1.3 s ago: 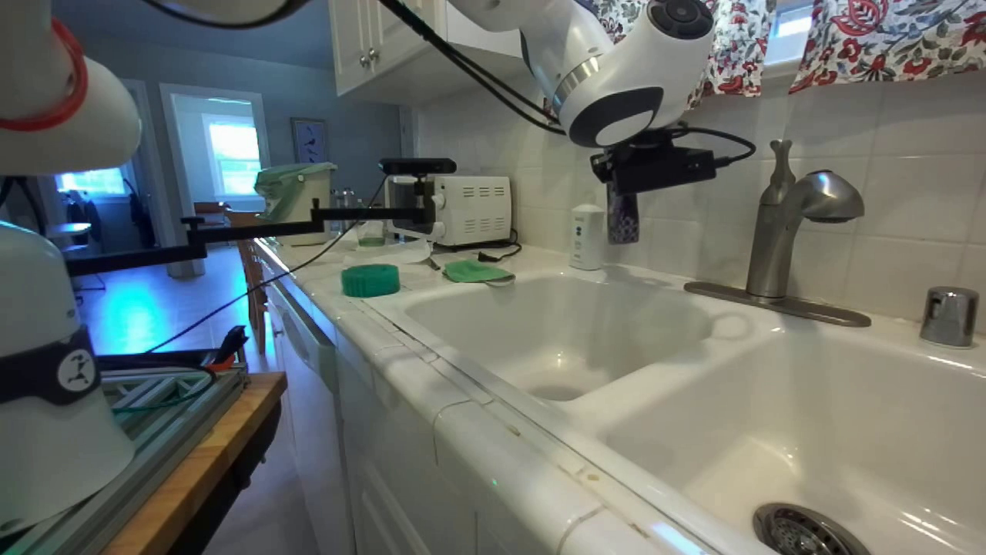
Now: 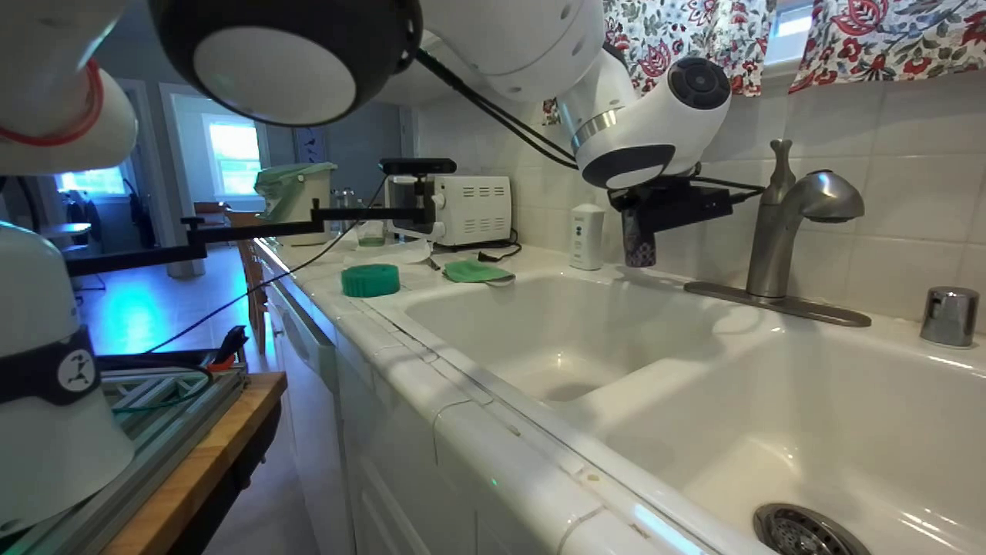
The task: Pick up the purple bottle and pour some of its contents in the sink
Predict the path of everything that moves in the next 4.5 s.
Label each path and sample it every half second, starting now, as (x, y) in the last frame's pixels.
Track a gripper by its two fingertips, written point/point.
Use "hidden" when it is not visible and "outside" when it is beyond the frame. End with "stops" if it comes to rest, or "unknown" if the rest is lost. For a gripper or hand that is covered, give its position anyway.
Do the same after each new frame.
gripper: (647, 208)/(631, 212) (643, 213)/(627, 216) (643, 218)/(628, 221) (651, 215)/(623, 221) (657, 210)/(616, 217) (662, 199)/(619, 206) (657, 204)/(612, 208) (655, 201)/(608, 204) (640, 195)/(591, 196) (622, 185)/(569, 183)

